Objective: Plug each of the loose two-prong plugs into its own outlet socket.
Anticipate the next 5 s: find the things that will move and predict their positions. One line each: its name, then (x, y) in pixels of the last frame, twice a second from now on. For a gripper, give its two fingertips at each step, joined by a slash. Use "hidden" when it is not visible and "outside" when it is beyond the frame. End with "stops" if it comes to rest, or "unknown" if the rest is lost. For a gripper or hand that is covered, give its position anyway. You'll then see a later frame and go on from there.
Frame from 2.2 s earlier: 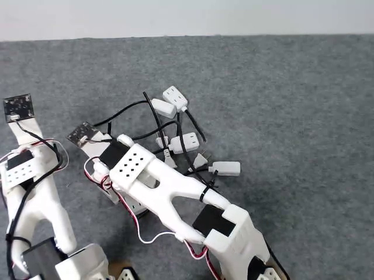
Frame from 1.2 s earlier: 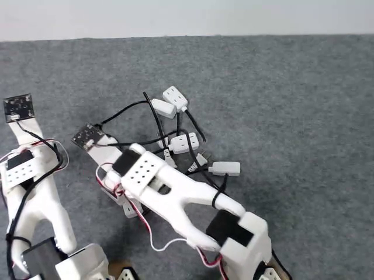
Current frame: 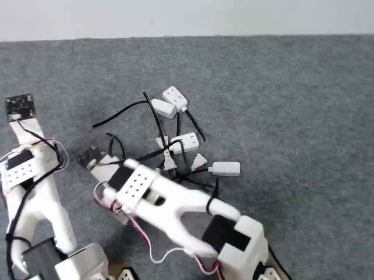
white outlet socket: (225, 169) (225, 169) (225, 169) (233, 167) (236, 168) (236, 168) (236, 168) (236, 168) (238, 168) hidden hidden
left gripper: (46, 169)/(54, 167) (46, 169)/(54, 166) (46, 169)/(54, 166) (46, 169)/(54, 166) (51, 164)/(60, 163) (78, 158)/(87, 158) (122, 154)/(132, 155) (185, 156)/(196, 155) (224, 161)/(236, 160) (235, 186)/(248, 188) (234, 208)/(247, 211)
right gripper: (126, 206)/(137, 197) (121, 211)/(131, 202) (123, 204)/(134, 195) (133, 193)/(143, 184) (236, 135)/(247, 131) outside outside outside outside outside outside

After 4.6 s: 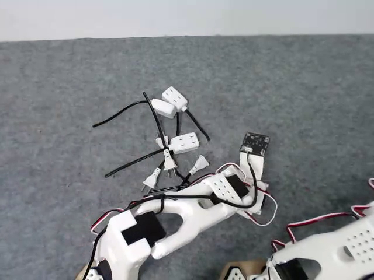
left gripper: (237, 192)/(250, 194) (234, 212)/(247, 215) (220, 197)/(232, 202) (214, 190)/(226, 201) (217, 188)/(219, 207) (228, 185)/(228, 203) (228, 188)/(232, 201) (201, 172)/(210, 179) (155, 169)/(168, 172) (125, 178)/(138, 178) (121, 177)/(133, 179)
right gripper: outside outside outside outside outside outside outside outside outside (300, 167)/(308, 166) (265, 175)/(274, 173)

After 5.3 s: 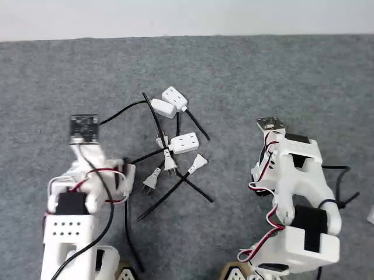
white outlet socket: (127, 180) (130, 180) (141, 180) (151, 183) (157, 185) (162, 186) (167, 188) (166, 189) (183, 187) (185, 195) (183, 201)
white two-prong plug: (169, 161) (169, 161) (170, 161) (173, 161) (175, 161) (177, 162) (181, 161) (181, 160) (182, 159) (184, 159) hidden
white two-prong plug: (199, 163) (199, 163) (199, 163) (199, 163) (201, 164) (202, 165) (208, 167) (208, 168) (211, 167) (210, 167) (207, 164)
white two-prong plug: (152, 180) (152, 180) (155, 180) (163, 181) (169, 183) (174, 184) (179, 184) (179, 184) hidden hidden hidden
left gripper: (120, 177)/(132, 178) (122, 179)/(129, 180) (134, 181)/(147, 183) (144, 183)/(158, 186) (149, 183)/(163, 187) (155, 184)/(168, 188) (159, 181)/(172, 185) (159, 184)/(173, 187) (174, 185)/(189, 189) (178, 194)/(195, 201) (176, 197)/(191, 203)

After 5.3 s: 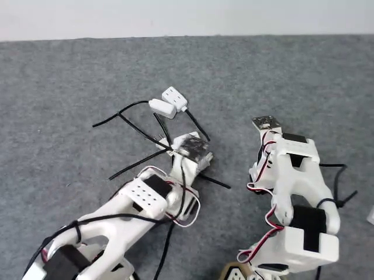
white outlet socket: (182, 204) (162, 197) (142, 189) (131, 185) (135, 188) (135, 188) (129, 187) stops
white two-prong plug: (205, 162) (185, 158) (166, 155) (154, 153) stops
white two-prong plug: (165, 145) (160, 143) (155, 140) (153, 138) hidden (153, 138) stops
left gripper: (175, 199)/(189, 205) (155, 193)/(170, 197) (135, 187)/(150, 190) (125, 184)/(140, 187) (130, 187)/(146, 191) (130, 187)/(146, 191) (123, 186)/(138, 189) (120, 187)/(135, 189) (120, 187)/(136, 189) (120, 186)/(135, 188) (120, 186)/(138, 189)

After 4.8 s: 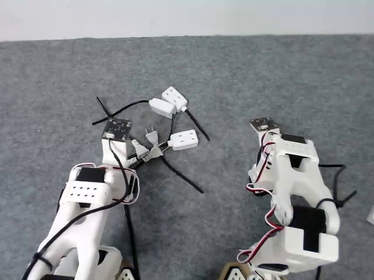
white outlet socket: (126, 187) (128, 188) (136, 187) (140, 185) stops
left gripper: (119, 185)/(135, 187) (122, 188)/(143, 192) (127, 188)/(142, 190) (131, 187)/(146, 190) (131, 184)/(146, 188) (129, 182)/(146, 185) (128, 182)/(146, 184) (128, 182)/(144, 185) (128, 183)/(144, 185) (129, 183)/(145, 186) (131, 183)/(147, 186)

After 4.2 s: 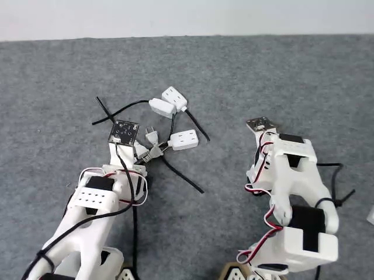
white outlet socket: (137, 181) (138, 182) (140, 183) (141, 184) (145, 194) stops
left gripper: (128, 183)/(144, 185) (130, 183)/(146, 186) (132, 184)/(148, 186) (134, 184)/(150, 187) (137, 194)/(153, 197) (134, 198)/(163, 204) (106, 191)/(143, 189) (63, 180)/(99, 163) (39, 178)/(69, 149) (26, 174)/(61, 150) (26, 174)/(61, 150)
right gripper: (260, 175)/(268, 173) (260, 175)/(268, 173) (260, 175)/(268, 173) (260, 175)/(268, 173) (260, 175)/(268, 173) (260, 175)/(268, 173) (254, 174)/(261, 170) (243, 173)/(250, 167) (183, 163)/(185, 153) (137, 139)/(142, 129) (136, 144)/(141, 134)

